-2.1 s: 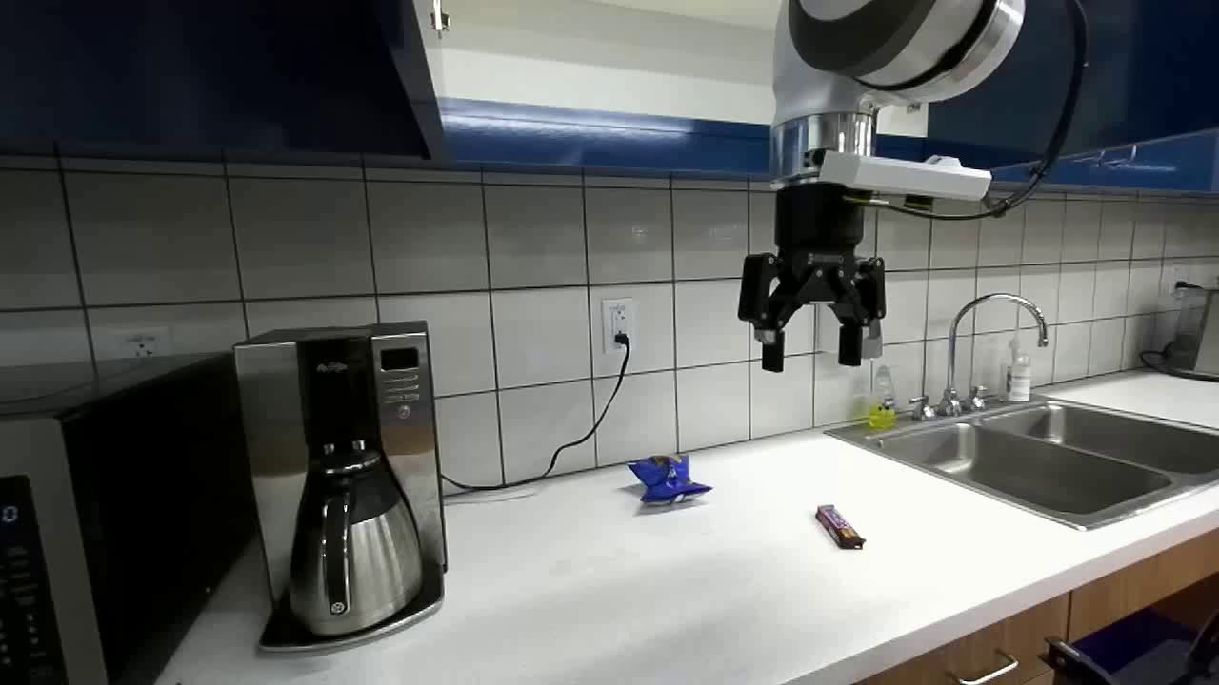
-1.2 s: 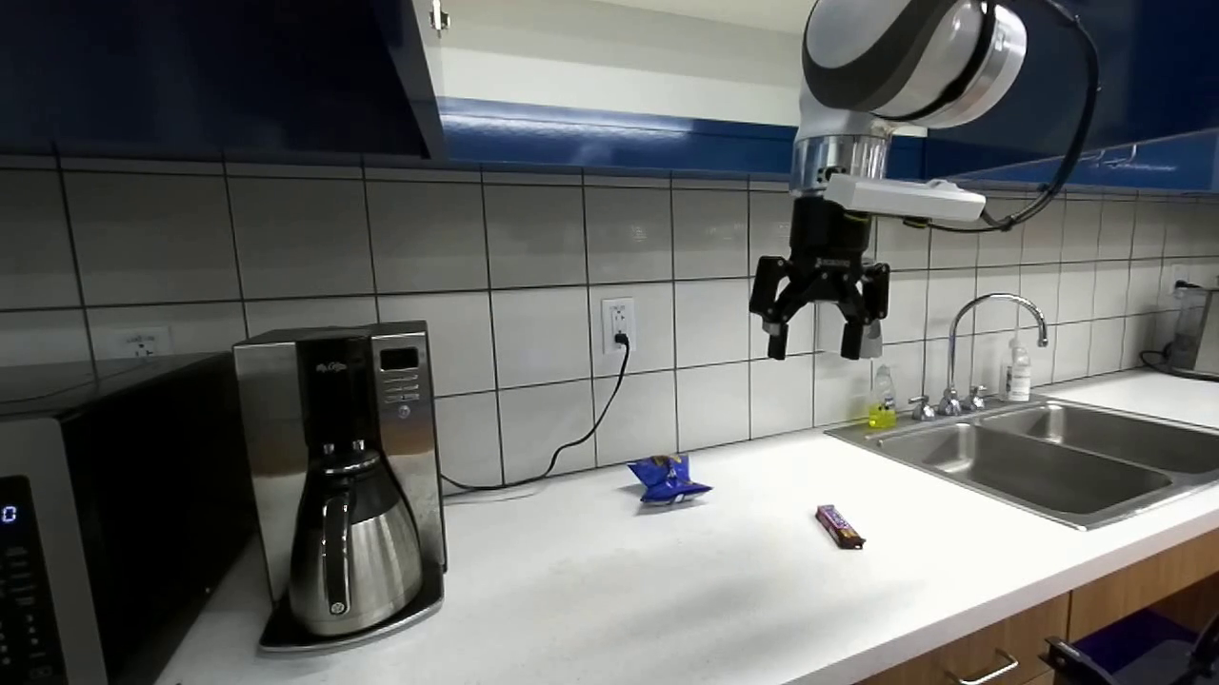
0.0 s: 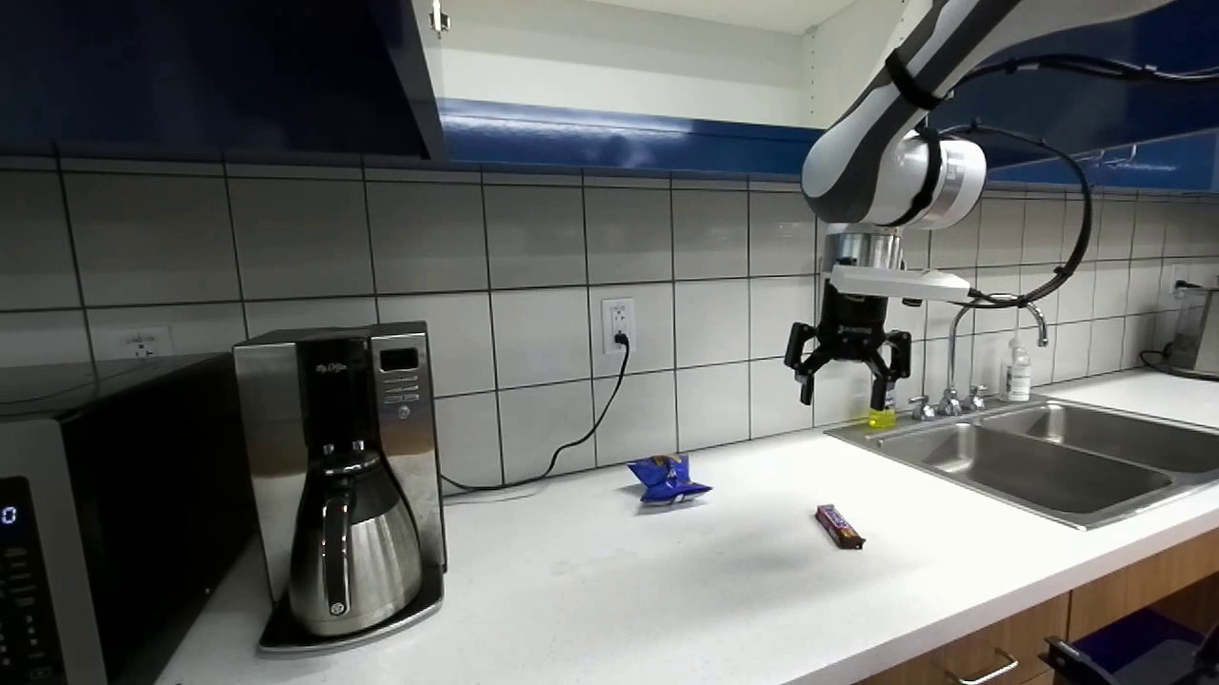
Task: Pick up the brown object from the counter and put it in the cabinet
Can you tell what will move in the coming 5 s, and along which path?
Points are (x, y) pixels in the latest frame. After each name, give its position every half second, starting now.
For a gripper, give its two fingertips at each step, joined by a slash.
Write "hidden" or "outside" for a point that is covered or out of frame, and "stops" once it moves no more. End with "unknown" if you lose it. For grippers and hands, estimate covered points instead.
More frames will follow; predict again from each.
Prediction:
gripper: (874, 409)/(809, 405) (857, 426)/(797, 423) (852, 459)/(794, 458) (870, 487)/(812, 487) (884, 498)/(826, 498) (878, 504)/(822, 504) (871, 514)/(816, 515) (864, 520)/(810, 522) (860, 522)/(806, 524) (844, 528)/(811, 530) (828, 527)/(812, 528)

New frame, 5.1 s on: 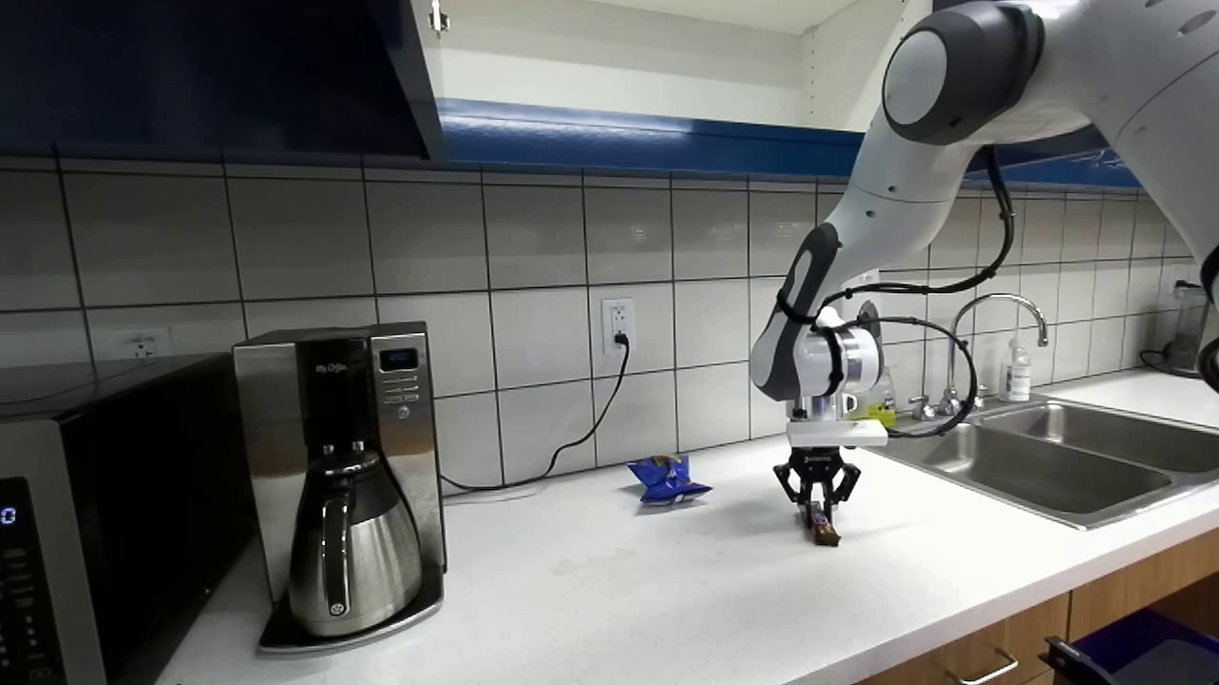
brown snack bar: (819, 523) (804, 499) (800, 487) (814, 483) (827, 441) (827, 328) (817, 188) (804, 89) (776, 55) (745, 61) (713, 77)
gripper: (828, 526)/(811, 527) (810, 501)/(795, 502) (804, 487)/(789, 490) (820, 486)/(804, 490) (831, 444)/(814, 448) (829, 331)/(812, 334) (819, 189)/(800, 188) (809, 87)/(788, 85) (785, 54)/(765, 52) (739, 67)/(720, 65) (719, 84)/(702, 83)

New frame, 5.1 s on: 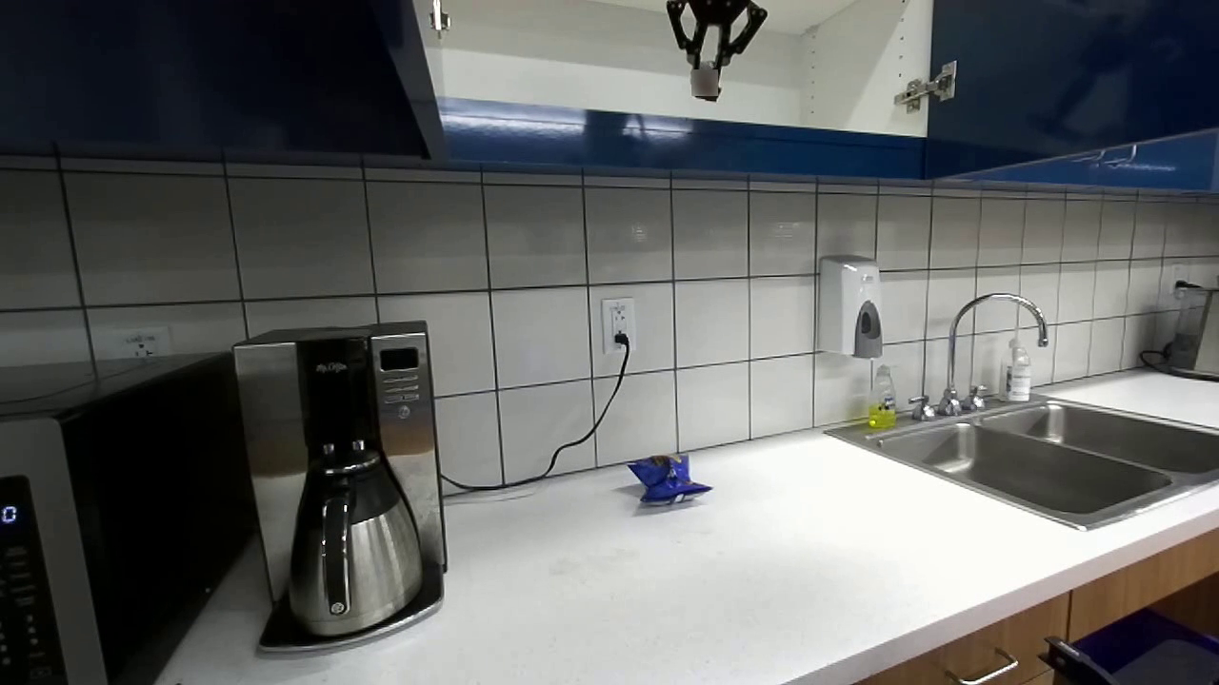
brown snack bar: (705, 82) (696, 90) (688, 99) (680, 107) (684, 113) stops
gripper: (713, 85)/(696, 84) (697, 93)/(680, 92) (689, 106)/(673, 105) (688, 111)/(672, 110) (702, 113)/(658, 109) (709, 99)/(656, 95) (717, 77)/(661, 69) (758, 55)/(695, 46) (820, 131)/(760, 132) (855, 228)/(799, 236) (883, 285)/(827, 298)

